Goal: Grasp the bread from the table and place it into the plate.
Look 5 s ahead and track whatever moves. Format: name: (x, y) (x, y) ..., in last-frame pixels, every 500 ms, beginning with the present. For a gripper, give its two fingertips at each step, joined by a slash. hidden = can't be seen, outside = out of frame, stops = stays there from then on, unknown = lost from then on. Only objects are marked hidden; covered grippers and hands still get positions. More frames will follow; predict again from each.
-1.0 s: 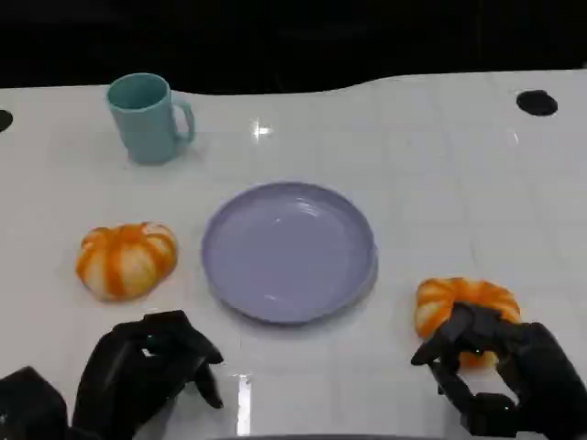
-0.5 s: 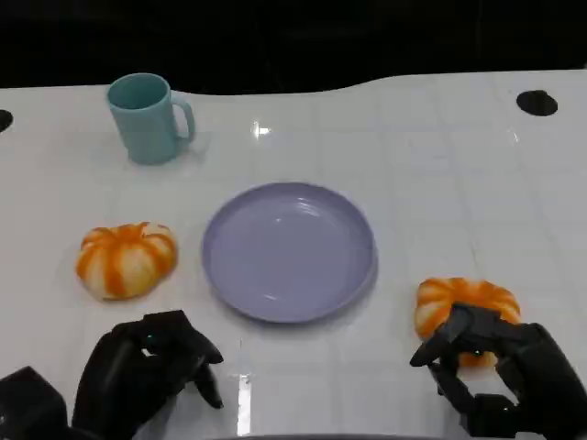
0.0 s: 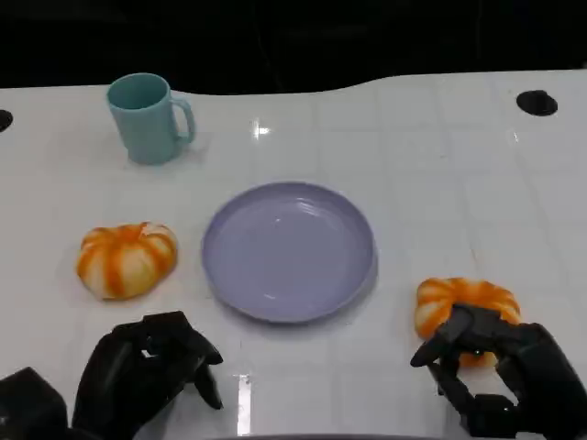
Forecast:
orange-striped bread roll: (467, 322) (467, 322) (467, 322) (467, 322) (467, 322) (467, 322) (461, 313) (464, 296) (466, 267) (415, 244) (339, 225)
right gripper: (429, 363)/(412, 364) (429, 364)/(412, 365) (421, 370)/(394, 313) (430, 374)/(398, 297) (444, 377)/(407, 291) (459, 380)/(416, 285) (455, 368)/(415, 280) (450, 335)/(421, 282) (449, 311)/(428, 269) (398, 284)/(383, 243) (324, 265)/(305, 222)

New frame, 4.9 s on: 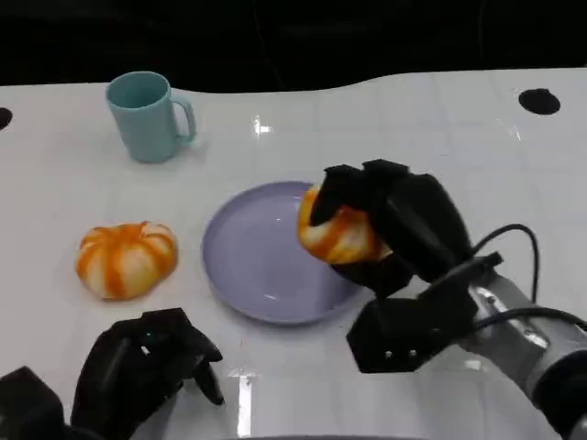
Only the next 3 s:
orange-striped bread roll: (346, 225) (314, 225) (282, 257) (287, 273) stops
right gripper: (330, 265)/(313, 223) (298, 264)/(275, 217) (293, 260)/(262, 191) (299, 262)/(265, 173) (315, 272)/(286, 189) (377, 307)/(353, 309) (435, 360)/(411, 366)

